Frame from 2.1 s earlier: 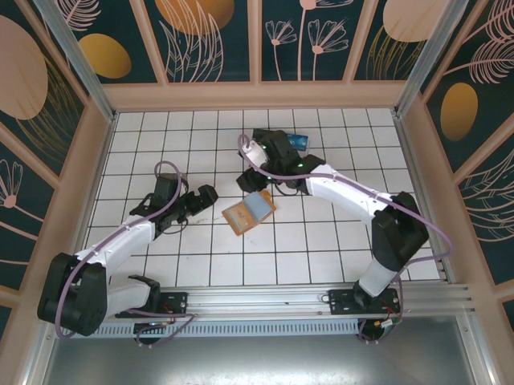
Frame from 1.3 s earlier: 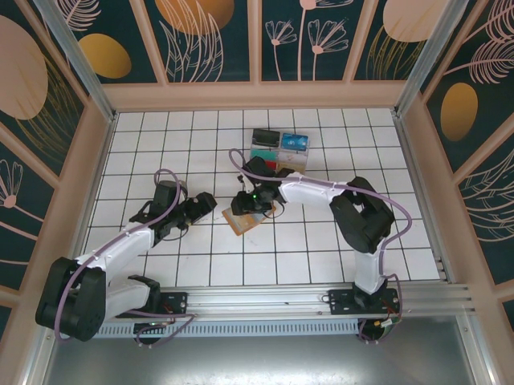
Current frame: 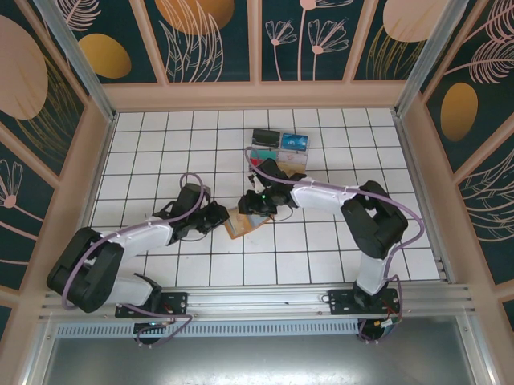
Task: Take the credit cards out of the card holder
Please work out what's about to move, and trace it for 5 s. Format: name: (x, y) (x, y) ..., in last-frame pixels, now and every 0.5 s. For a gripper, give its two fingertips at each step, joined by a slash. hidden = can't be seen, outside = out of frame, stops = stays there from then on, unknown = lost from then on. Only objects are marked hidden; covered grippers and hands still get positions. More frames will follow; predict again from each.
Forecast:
gold credit card: (241, 219) (241, 219) (240, 219) (240, 218) (241, 218) (242, 218) (243, 218) (244, 217) (252, 204) (274, 169) (289, 149)
robot's left gripper: (226, 217)/(228, 215) (228, 219)/(229, 218) (228, 219)/(229, 219) (228, 219)/(229, 219) (227, 220)/(229, 218) (224, 220)/(228, 218) (234, 214)/(234, 214) (233, 216)/(234, 216) (232, 213)/(234, 212) (228, 185)/(243, 180) (188, 203)/(211, 192)
robot's right gripper: (241, 212)/(249, 213) (246, 215)/(252, 216) (243, 214)/(248, 215) (244, 215)/(247, 216) (247, 215)/(247, 215) (252, 211)/(252, 211) (252, 214)/(252, 214) (246, 214)/(250, 215) (256, 206)/(256, 206) (274, 160)/(274, 160) (295, 143)/(295, 142)

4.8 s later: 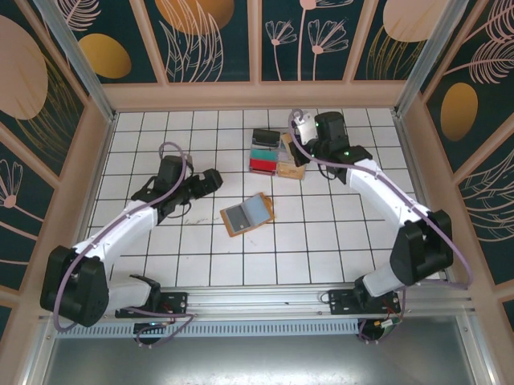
gold credit card: (289, 145) (289, 153) (289, 162) (289, 169) (290, 169) (290, 169) (291, 169) (292, 168) hidden (292, 168) (292, 168)
robot's left gripper: (196, 190)/(218, 179) (186, 209)/(209, 198) (190, 209)/(213, 198) (193, 211)/(215, 200) (194, 212)/(216, 201) (194, 213)/(216, 202) (195, 213)/(217, 202) (191, 210)/(212, 198) (183, 209)/(205, 196) (183, 211)/(205, 197) (196, 213)/(213, 201)
robot's right gripper: (291, 145)/(292, 145) (293, 156)/(293, 155) (292, 164)/(292, 164) (292, 168)/(292, 167) (291, 163)/(291, 163) (290, 169)/(290, 166) (288, 163)/(290, 157) (269, 156)/(278, 146) (253, 176)/(267, 173) (238, 222)/(254, 217) (245, 223)/(255, 220)

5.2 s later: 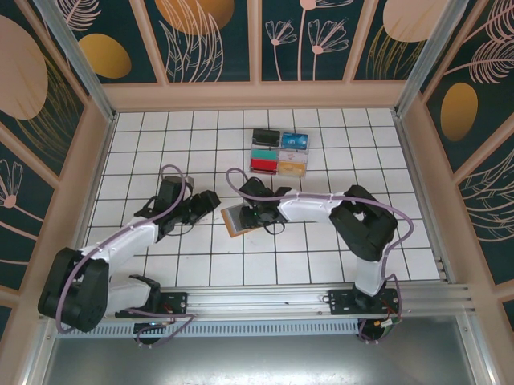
orange card holder: (248, 215) (249, 215) (249, 215) (249, 215) (249, 215) (249, 215) (248, 214) (238, 215) (232, 215) stops
white card with black stripe: (237, 219) (237, 219) (238, 219) (238, 219) (238, 219) (238, 218) (237, 218) (227, 218) (221, 218) stops
robot's left gripper: (207, 210)/(218, 201) (228, 217)/(234, 213) (229, 221)/(235, 216) (228, 216)/(234, 212) (231, 219)/(237, 214) (233, 217)/(239, 213) (238, 215)/(239, 214) (226, 213)/(227, 213) (226, 213)/(235, 209) (228, 202)/(239, 197) (217, 216)/(224, 210)
robot's right gripper: (246, 222)/(255, 221) (248, 221)/(255, 220) (248, 221)/(255, 220) (248, 221)/(255, 220) (248, 221)/(255, 220) (248, 220)/(255, 220) (248, 219)/(255, 220) (246, 202)/(257, 204) (253, 195)/(264, 197) (255, 198)/(267, 200) (237, 208)/(244, 208)

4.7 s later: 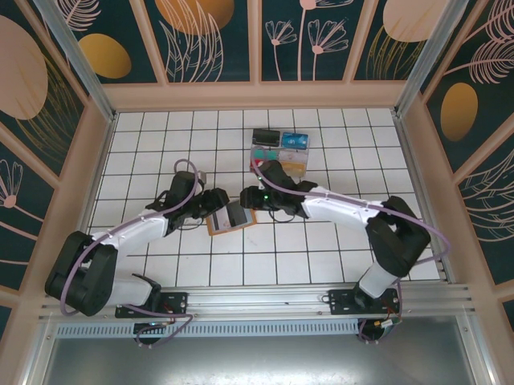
black credit card: (236, 213) (237, 214) (239, 214) (238, 214) (234, 211) (231, 205) (232, 186) (234, 167) (238, 164) (243, 162) (252, 148)
white card with black stripe: (221, 218) (222, 219) (223, 218) (223, 218) (226, 217) (228, 216) stops
robot's left gripper: (219, 204)/(228, 199) (221, 215)/(227, 210) (225, 217)/(231, 212) (229, 216)/(233, 213) (233, 213)/(233, 213) (222, 205)/(222, 205) (218, 178)/(218, 178) (227, 169)/(227, 168) (227, 169)/(228, 169) (217, 183)/(225, 172) (185, 205)/(206, 191)
robot's right gripper: (244, 200)/(254, 200) (235, 206)/(242, 206) (241, 209)/(248, 210) (240, 210)/(247, 211) (241, 209)/(247, 211) (247, 207)/(253, 208) (246, 170)/(255, 173) (241, 166)/(246, 170) (238, 165)/(239, 167) (241, 165)/(242, 165) (266, 139)/(266, 139)

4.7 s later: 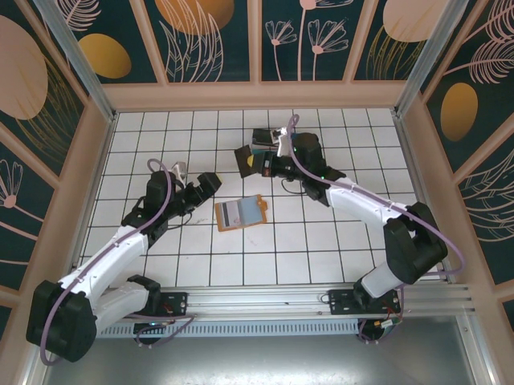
black credit card: (245, 161) (257, 140) (268, 118) (268, 122) (269, 131) (268, 134) stops
robot's left gripper: (203, 193)/(219, 180) (183, 206)/(204, 192) (184, 201)/(205, 186) (195, 203)/(213, 188) (200, 206)/(217, 189) (200, 205)/(217, 188) (201, 205)/(217, 189) (201, 205)/(217, 189) (199, 203)/(215, 187) (191, 206)/(209, 190) (193, 209)/(208, 195)
robot's right gripper: (250, 160)/(250, 160) (275, 130)/(275, 130) (276, 111)/(277, 110) (272, 122)/(273, 122) (272, 129)/(272, 129) (272, 131)/(272, 130) (270, 134)/(271, 133) (270, 134)/(270, 130) (269, 121)/(273, 115) (260, 145)/(271, 141) (237, 199)/(244, 199)

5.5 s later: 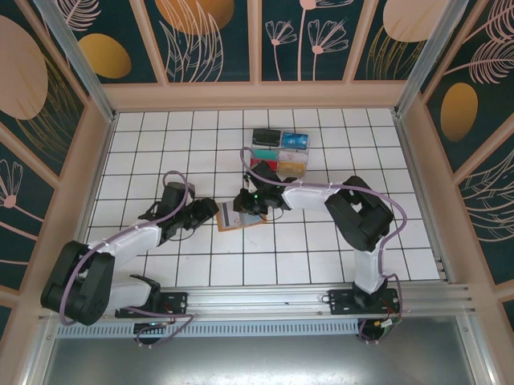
white card with black stripe: (230, 214) (230, 214) (230, 214) (232, 214) (232, 214) (236, 215) (238, 215) (237, 214) (237, 213) (243, 204) (251, 194)
robot's left gripper: (208, 215)/(217, 208) (220, 212)/(222, 210) (222, 215)/(223, 214) (224, 215)/(225, 214) (223, 215)/(226, 213) (221, 218)/(224, 216) (224, 209)/(226, 208) (226, 215)/(228, 214) (227, 215)/(228, 214) (225, 214)/(228, 212) (221, 209)/(231, 203)
robot's right gripper: (235, 209)/(239, 210) (237, 211)/(241, 212) (238, 211)/(240, 212) (238, 212)/(240, 212) (239, 211)/(240, 212) (245, 211)/(245, 211) (243, 212)/(247, 213) (241, 212)/(246, 213) (243, 211)/(243, 211) (256, 202)/(257, 202) (261, 194)/(261, 194)

